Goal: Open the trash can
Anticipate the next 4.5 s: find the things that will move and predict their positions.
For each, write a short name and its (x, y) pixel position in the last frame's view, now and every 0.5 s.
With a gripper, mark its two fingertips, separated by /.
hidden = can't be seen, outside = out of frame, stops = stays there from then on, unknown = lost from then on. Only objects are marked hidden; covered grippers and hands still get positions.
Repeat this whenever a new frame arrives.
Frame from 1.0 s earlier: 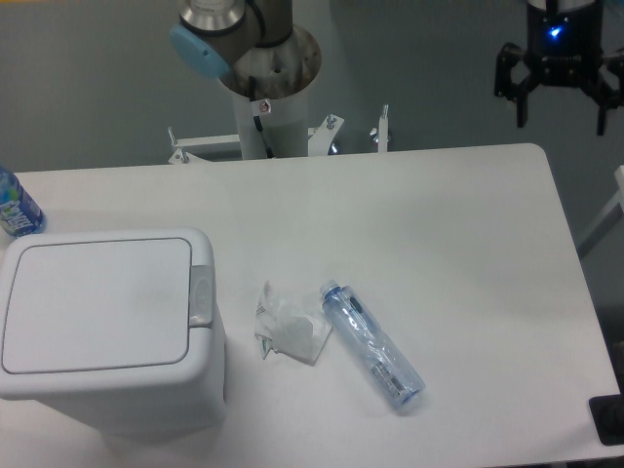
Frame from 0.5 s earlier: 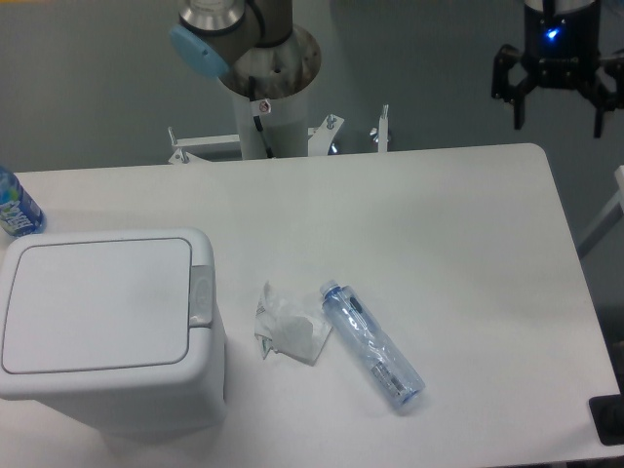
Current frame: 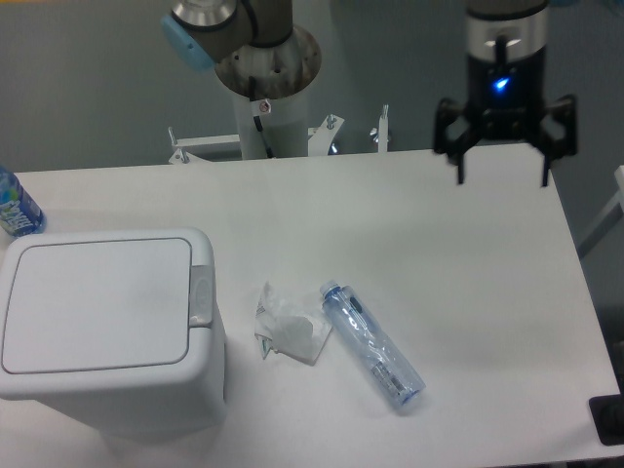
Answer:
white trash can lid: (97, 305) (97, 305) (97, 305) (97, 305) (97, 305) (97, 305) (97, 305) (56, 304) (23, 294) (17, 290)
gripper: (547, 181)/(470, 179) (413, 239)/(338, 237) (329, 287)/(253, 280) (296, 298)/(221, 289) (283, 303)/(208, 293) (284, 306)/(210, 296) (285, 308)/(211, 298) (285, 309)/(212, 299) (286, 310)/(213, 300) (403, 279)/(317, 284)

